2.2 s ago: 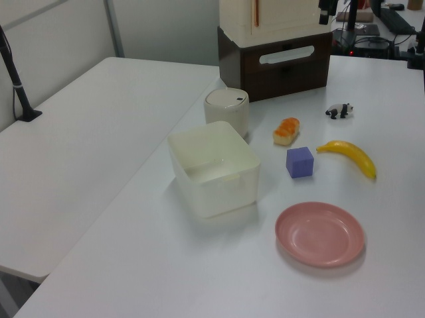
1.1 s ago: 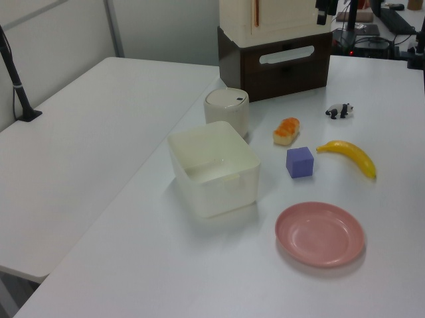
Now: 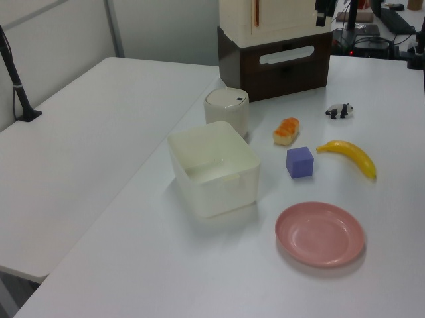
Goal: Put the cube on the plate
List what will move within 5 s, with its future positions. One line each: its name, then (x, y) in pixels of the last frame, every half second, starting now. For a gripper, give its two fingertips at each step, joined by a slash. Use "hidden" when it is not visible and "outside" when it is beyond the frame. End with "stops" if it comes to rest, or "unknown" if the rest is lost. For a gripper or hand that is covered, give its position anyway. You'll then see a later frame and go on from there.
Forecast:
gripper: (330, 16)/(321, 26) (331, 17)/(322, 28) (331, 19)/(321, 30) (331, 20)/(322, 31) (330, 33)/(327, 44) (321, 59)/(322, 74) (311, 88)/(316, 103) (306, 112)/(315, 130) (301, 133)/(313, 152) (300, 140)/(313, 159) (300, 146)/(314, 164)

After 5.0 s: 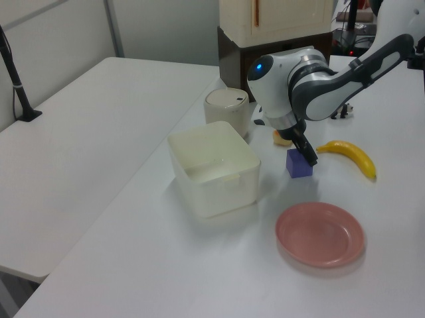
purple cube: (299, 162) (298, 162) (297, 165) (312, 170) (321, 199) (320, 219) (326, 225) stops
gripper: (300, 145)/(314, 164) (303, 153)/(312, 164) (302, 155)/(311, 166) (315, 158)/(327, 170) (324, 186)/(339, 200) (322, 204)/(337, 218) (314, 198)/(339, 223) (303, 178)/(323, 204) (295, 113)/(302, 135) (316, 37)/(309, 50) (334, 18)/(323, 29)

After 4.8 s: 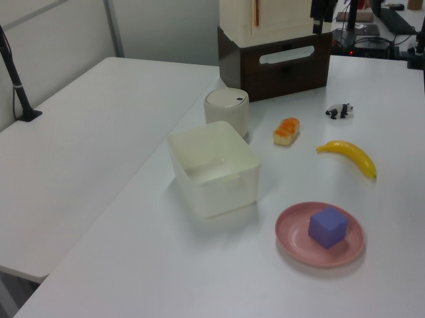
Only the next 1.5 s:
gripper: (329, 22)/(318, 33) (336, 18)/(324, 28) (336, 13)/(321, 19) (327, 18)/(317, 24)

